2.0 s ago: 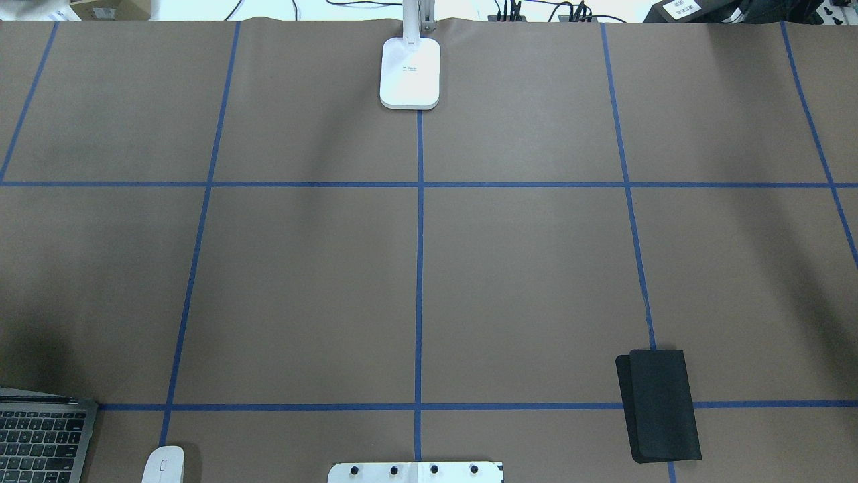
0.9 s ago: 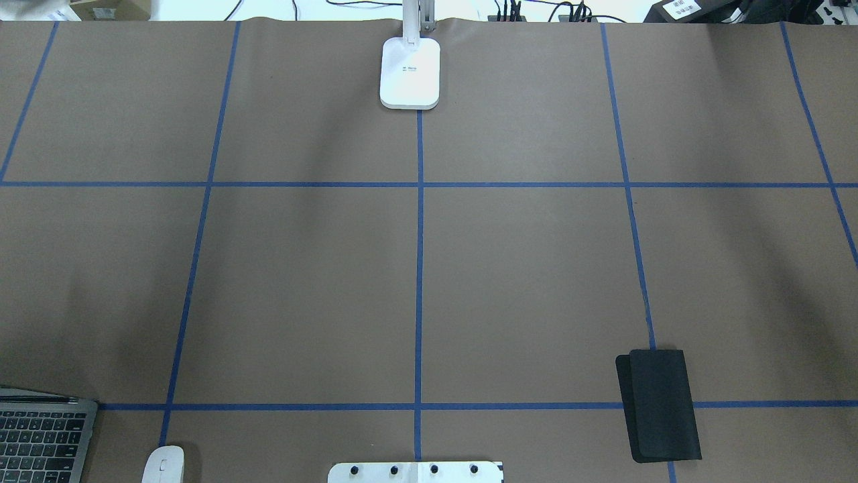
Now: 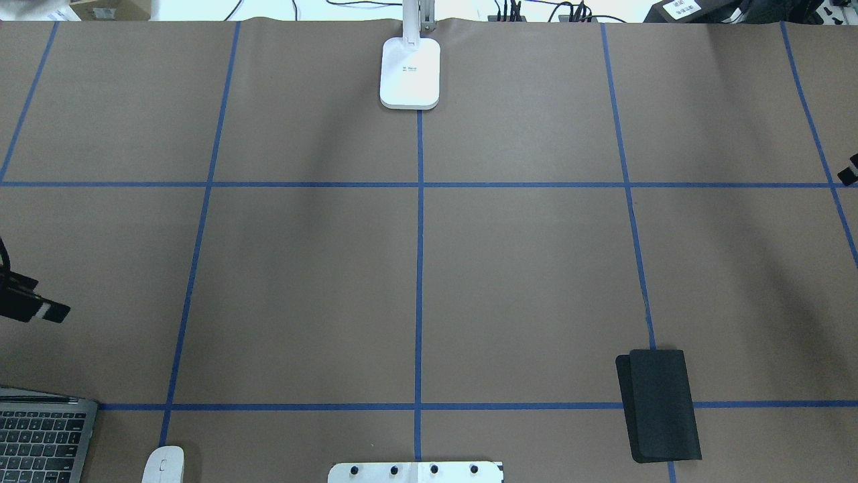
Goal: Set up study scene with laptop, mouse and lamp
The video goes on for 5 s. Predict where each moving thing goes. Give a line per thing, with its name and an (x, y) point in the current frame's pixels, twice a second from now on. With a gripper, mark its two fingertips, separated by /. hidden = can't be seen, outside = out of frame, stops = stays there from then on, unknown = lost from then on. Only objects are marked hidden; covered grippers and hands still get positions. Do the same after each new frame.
robot's left gripper: (35, 287)/(64, 313) (49, 315)/(59, 360) (30, 333)/(33, 383) (13, 364)/(9, 414) (19, 359)/(12, 412) (13, 360)/(5, 414) (4, 364)/outside (3, 359)/outside (4, 357)/outside outside outside

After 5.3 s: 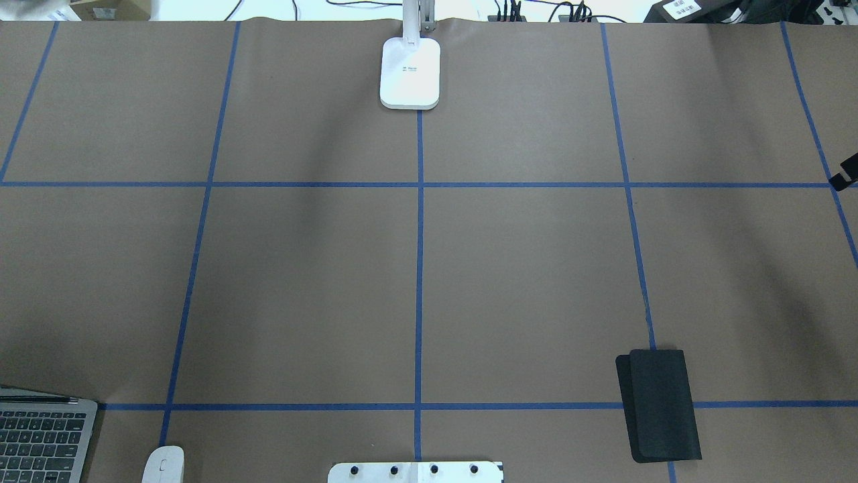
grey laptop: (37, 437) (37, 436) (38, 431) (38, 427) (40, 420) (45, 407) (78, 352) (129, 268) (199, 221) (254, 208) (285, 203)
robot's left gripper: outside outside outside outside outside outside (36, 266)/(35, 270) (108, 184)/(107, 188) (206, 142)/(206, 146) (291, 131)/(290, 134) (311, 125)/(311, 129)

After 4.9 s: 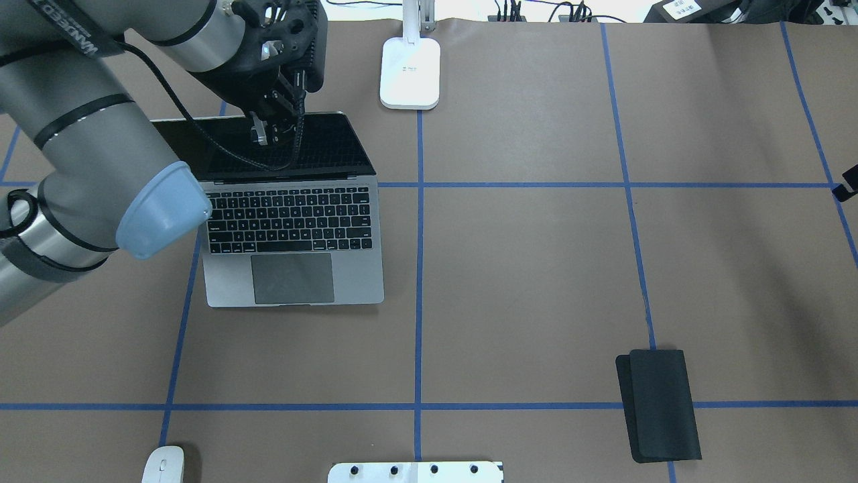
grey laptop: (283, 205) (290, 194) (301, 182) (305, 180) (309, 182) (310, 187) stops
robot's left gripper: (308, 127)/(308, 131) (321, 112)/(321, 116) (332, 103)/(332, 106) (338, 99)/(338, 103) (347, 105)/(347, 108) (350, 115)/(350, 118) (350, 116)/(350, 120) (348, 103)/(347, 129) (293, 89)/(298, 140) (153, 108)/(173, 158) (41, 160)/(83, 190)
robot's right gripper: (841, 197)/outside (841, 197)/outside (840, 196)/outside (839, 195)/outside (840, 196)/outside (840, 197)/outside (840, 197)/outside (838, 194)/outside (836, 176)/outside (808, 210)/(854, 197) (726, 270)/(771, 264)

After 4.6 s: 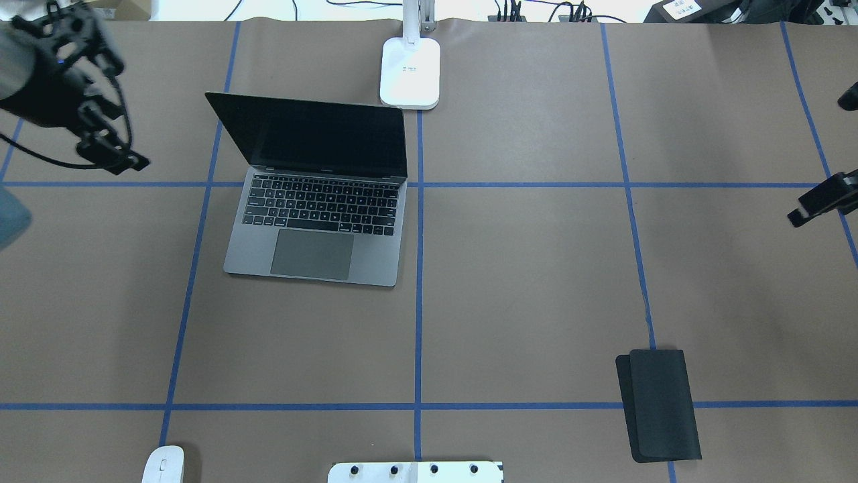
robot's left gripper: (119, 118)/(144, 165) (30, 170)/(77, 194) (4, 205)/(57, 215) outside/(48, 225) outside/(46, 232) outside/(43, 235) outside/(41, 237) stops
robot's right gripper: (791, 223)/(836, 212) (718, 282)/(761, 276) (685, 335)/(729, 330) (680, 365)/(723, 363) (680, 385)/(719, 382) (673, 393)/(705, 390) (677, 400)/(702, 397) (688, 401)/(693, 401) (688, 397)/(695, 396) (692, 395)/(693, 395) (691, 387)/(691, 387)

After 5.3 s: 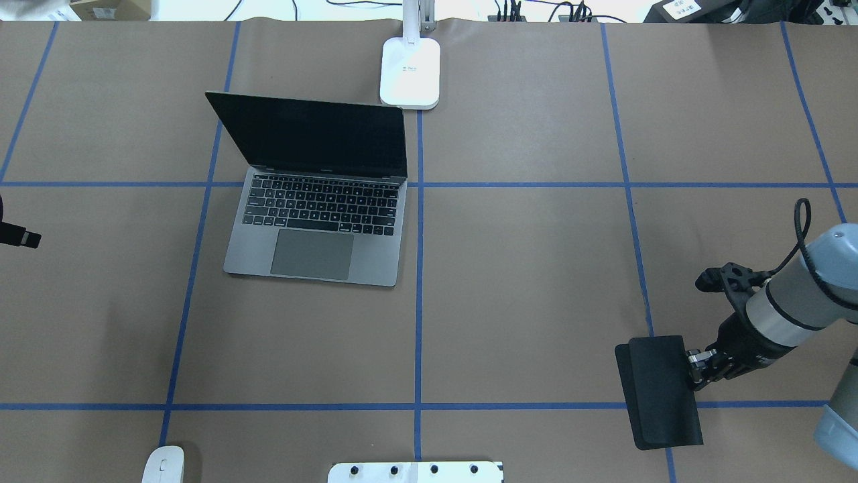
black mouse pad: (660, 392) (635, 317) (588, 244) (548, 193) (518, 169) (502, 183) (487, 199) (480, 207) stops
robot's left gripper: outside/(36, 240) outside/(39, 243) outside/(42, 243) outside/(45, 239) outside/(46, 238) outside/(46, 239) (1, 244)/(49, 240) (64, 278)/(113, 272) (105, 349)/(159, 349) (100, 407)/(157, 412) (115, 453)/(173, 456)
robot's right gripper: (689, 369)/(689, 369) (657, 310)/(658, 310) (603, 233)/(604, 233) (560, 182)/(561, 182) (527, 155)/(528, 155) (516, 155)/(536, 153) (504, 153)/(557, 145) (542, 147)/(598, 140) (554, 143)/(610, 134) (556, 147)/(609, 137) (560, 151)/(613, 140)

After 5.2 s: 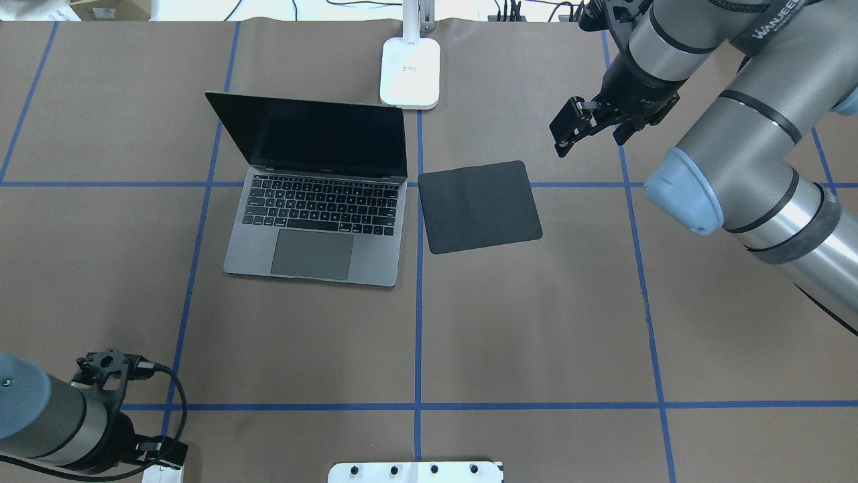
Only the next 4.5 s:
white computer mouse: (164, 471) (164, 471) (164, 471) (164, 471) (164, 471) (167, 472) (173, 467) (198, 433) (270, 353) (340, 279)
robot's left gripper: (121, 457)/(178, 460) (138, 458)/(193, 462) (136, 462)/(191, 467) (138, 475)/(188, 480) (139, 481)/outside (149, 482)/outside (155, 477)/(191, 481) (183, 430)/(219, 432) (264, 357)/(302, 360) (325, 274)/(362, 276)
robot's right gripper: (562, 152)/(615, 141) (561, 155)/(614, 144) (560, 156)/(613, 145) (559, 157)/(612, 146) (558, 157)/(611, 146) (558, 158)/(610, 147) (558, 158)/(611, 147) (566, 147)/(620, 136) (606, 127)/(663, 116) (637, 124)/(695, 115)

